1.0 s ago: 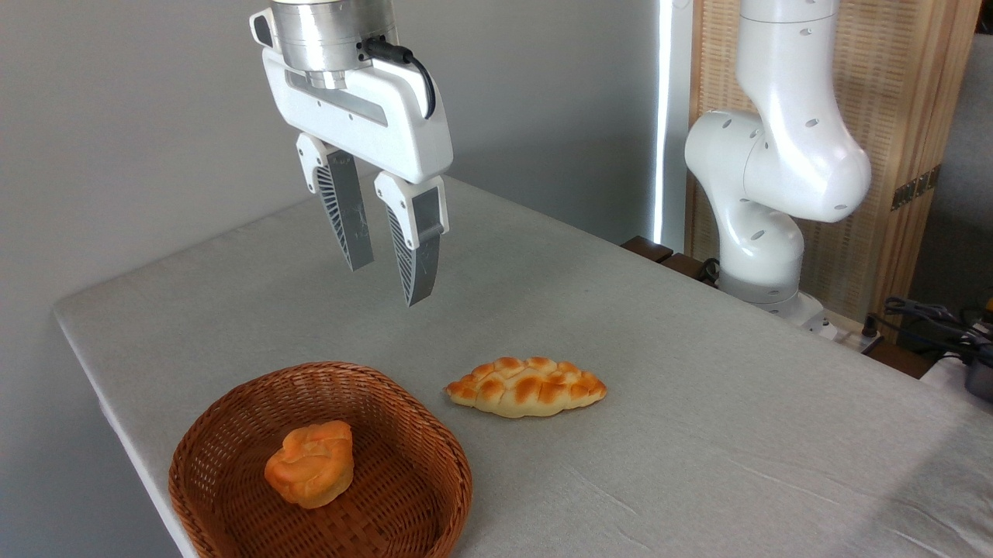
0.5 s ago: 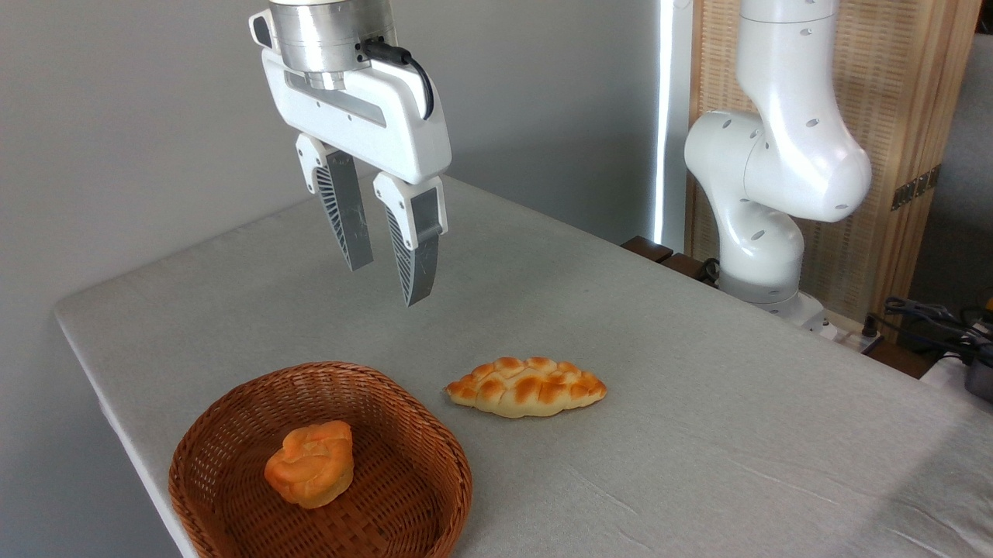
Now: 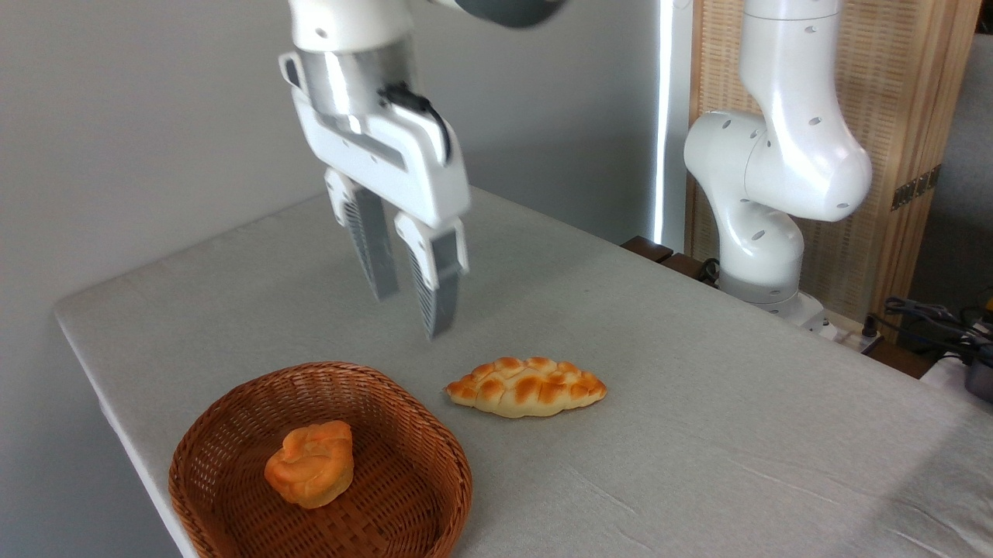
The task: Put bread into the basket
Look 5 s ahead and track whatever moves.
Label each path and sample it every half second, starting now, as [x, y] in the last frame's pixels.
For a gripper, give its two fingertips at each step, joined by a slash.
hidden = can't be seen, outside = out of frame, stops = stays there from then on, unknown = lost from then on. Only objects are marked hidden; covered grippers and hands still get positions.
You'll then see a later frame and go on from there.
long braided bread: [526, 387] [526, 387] [526, 387] [526, 387] [526, 387] [527, 387] [477, 350] [436, 368] [402, 423] [368, 479] [382, 494]
white two-finger gripper: [388, 296]/[441, 335] [486, 324]/[514, 372] [516, 338]/[532, 388] [526, 358]/[537, 409] [526, 360]/[535, 406] [529, 378]/[534, 397] [488, 343]/[494, 358] [440, 349]/[462, 367] [388, 383]/[434, 407] [336, 416]/[407, 448] [326, 373]/[406, 411]

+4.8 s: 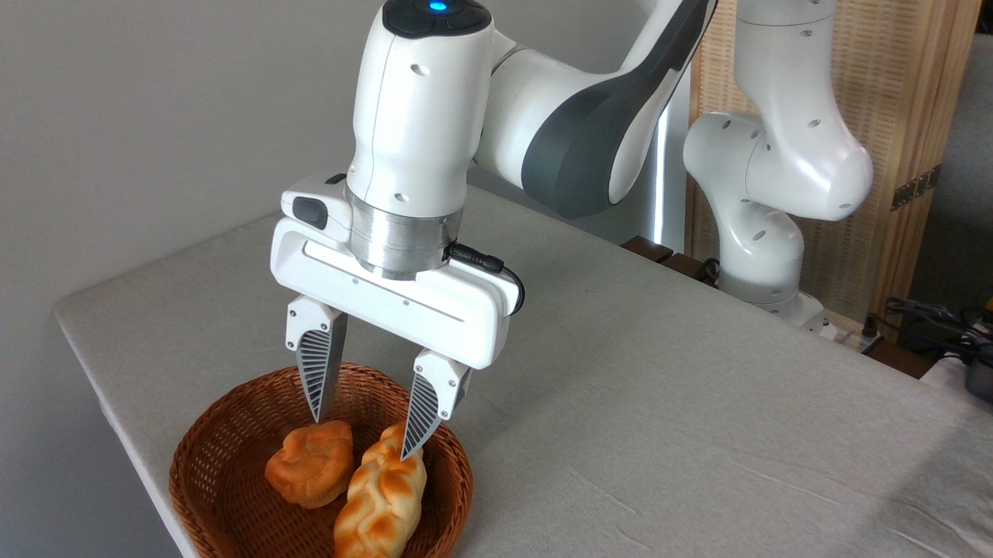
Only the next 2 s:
white two-finger gripper: [320, 422]/[405, 457] [337, 299]/[408, 341] [369, 288]/[427, 319] [385, 262]/[441, 292] [384, 260]/[443, 289]

